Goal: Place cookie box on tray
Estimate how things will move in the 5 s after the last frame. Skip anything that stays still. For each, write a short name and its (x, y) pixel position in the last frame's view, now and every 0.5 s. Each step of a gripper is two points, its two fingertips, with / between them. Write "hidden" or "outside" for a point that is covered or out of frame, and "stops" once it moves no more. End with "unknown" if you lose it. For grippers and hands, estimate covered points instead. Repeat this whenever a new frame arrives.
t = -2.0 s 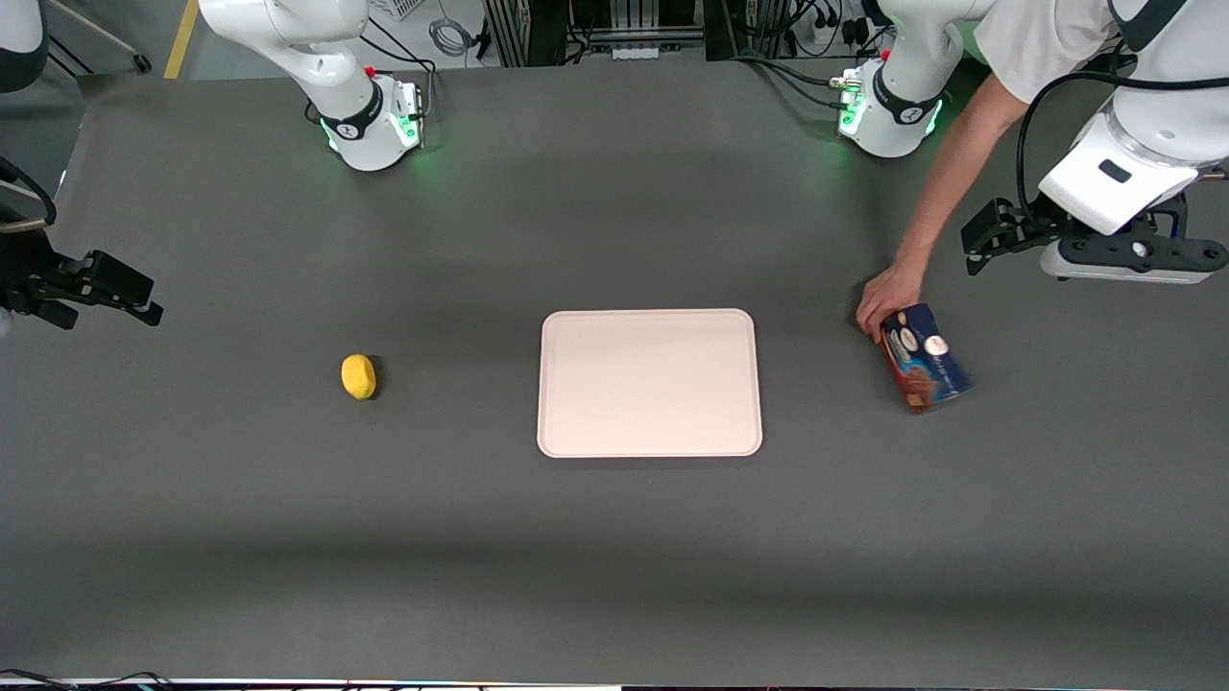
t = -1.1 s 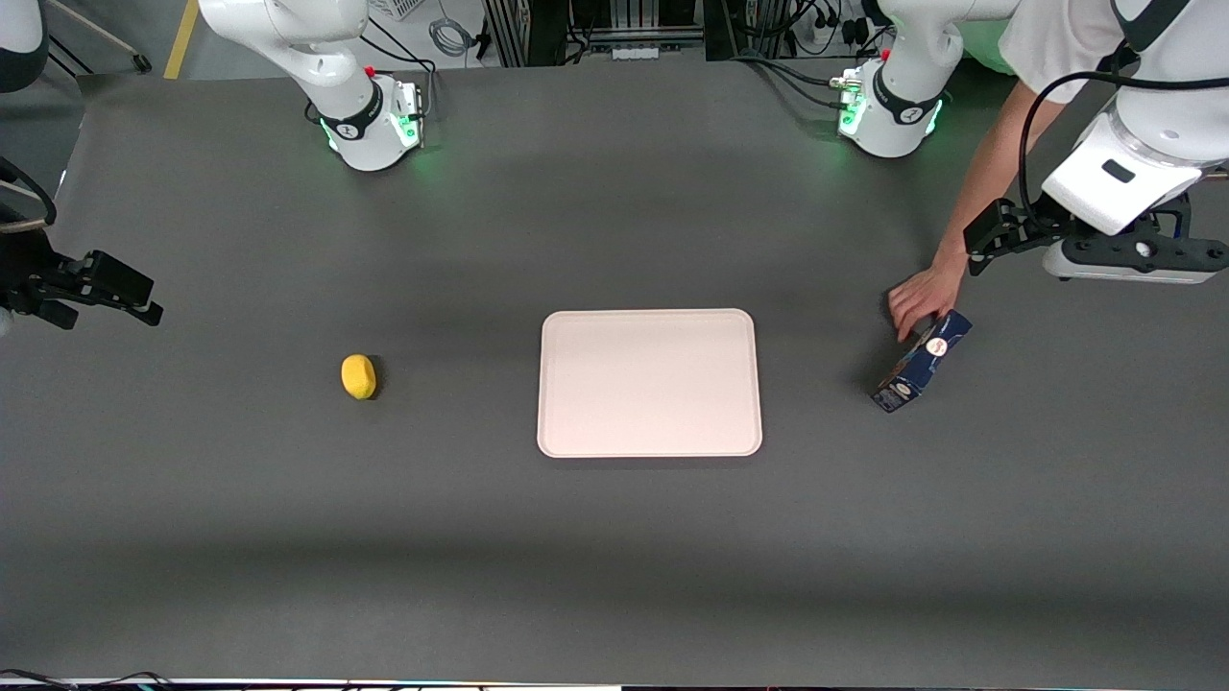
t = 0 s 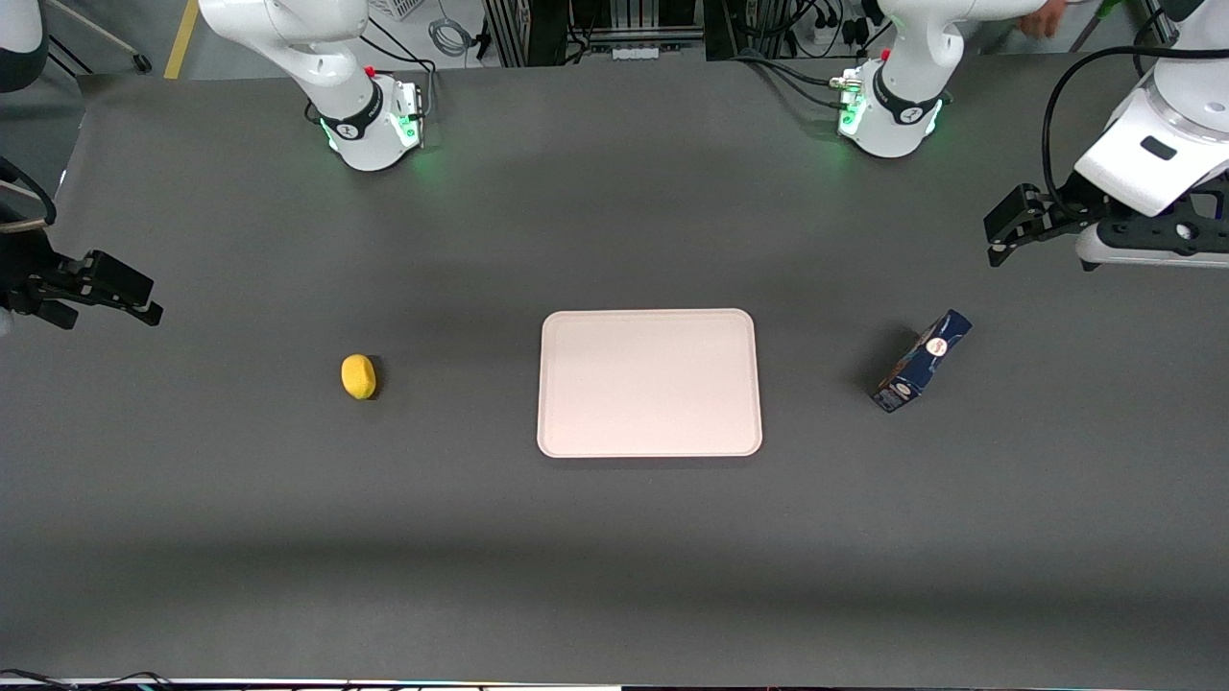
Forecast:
right gripper: (993, 263)/(987, 227) (993, 265)/(987, 228) (993, 265)/(987, 228) (991, 261)/(985, 227) (984, 245)/(980, 216) (976, 235)/(979, 208) (956, 250)/(968, 233) (929, 287)/(952, 283) (914, 313)/(947, 322) (912, 334)/(947, 348) (907, 343)/(943, 359)

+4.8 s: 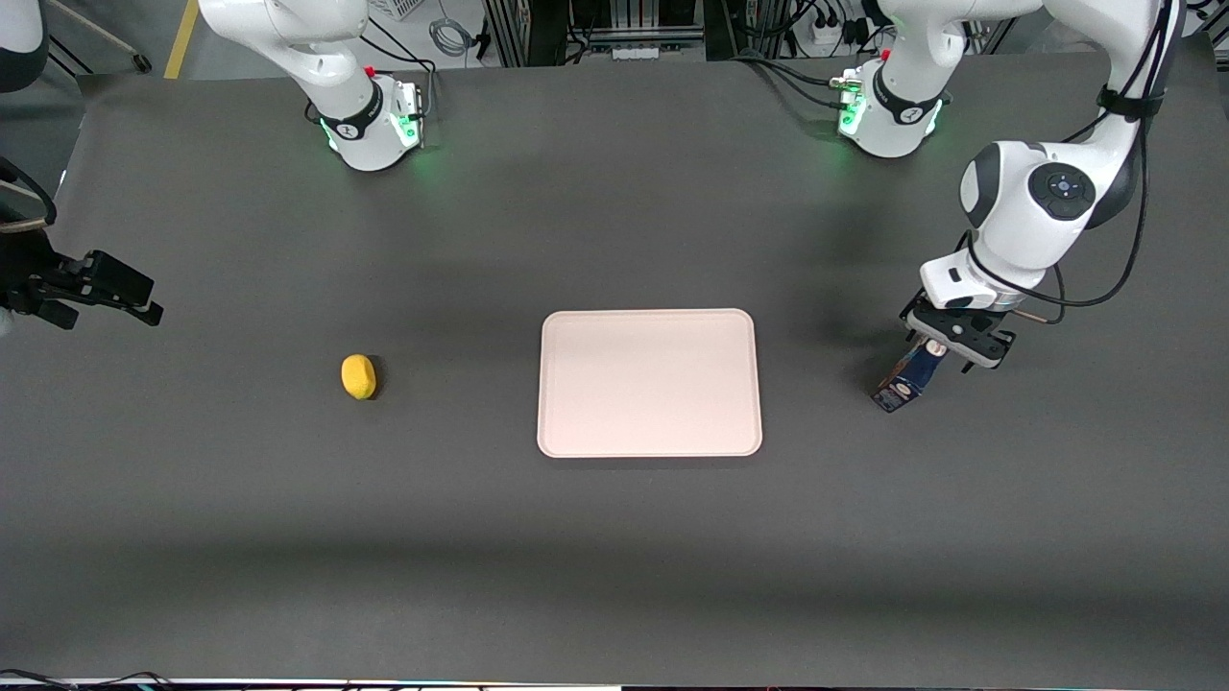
blue cookie box: (922, 361) (922, 361) (920, 364) (922, 370) (939, 372) (957, 342) (953, 310) (900, 299) (799, 312) (752, 348) (739, 374)
right gripper: (908, 340)/(945, 355) (905, 348)/(940, 365) (909, 353)/(935, 367) (913, 358)/(936, 368) (928, 358)/(951, 367) (946, 325)/(970, 334) (942, 292)/(966, 300) (889, 282)/(912, 289) (787, 297)/(811, 302) (740, 339)/(763, 342) (728, 369)/(751, 371)

